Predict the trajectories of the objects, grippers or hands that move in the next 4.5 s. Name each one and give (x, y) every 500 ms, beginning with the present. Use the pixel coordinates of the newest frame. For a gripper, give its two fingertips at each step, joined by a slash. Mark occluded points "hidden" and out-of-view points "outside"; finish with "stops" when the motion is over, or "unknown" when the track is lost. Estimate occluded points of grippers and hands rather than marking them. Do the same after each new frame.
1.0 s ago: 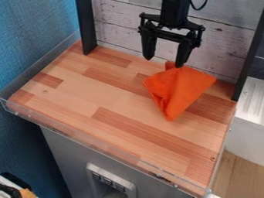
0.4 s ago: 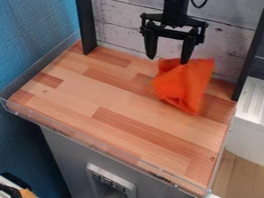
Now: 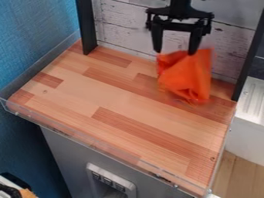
orange cloth: (186, 74) (189, 77) (190, 82) (190, 86) (190, 87) (174, 93) (142, 98) (118, 99) (106, 101) (95, 102)
black robot gripper: (158, 52)/(191, 54) (172, 56)/(190, 57) (181, 64)/(186, 64) (178, 82)/(183, 83) (179, 91)/(184, 92) (158, 97)/(164, 98) (124, 101)/(129, 102) (101, 98)/(109, 101) (89, 93)/(101, 98) (79, 90)/(95, 96)

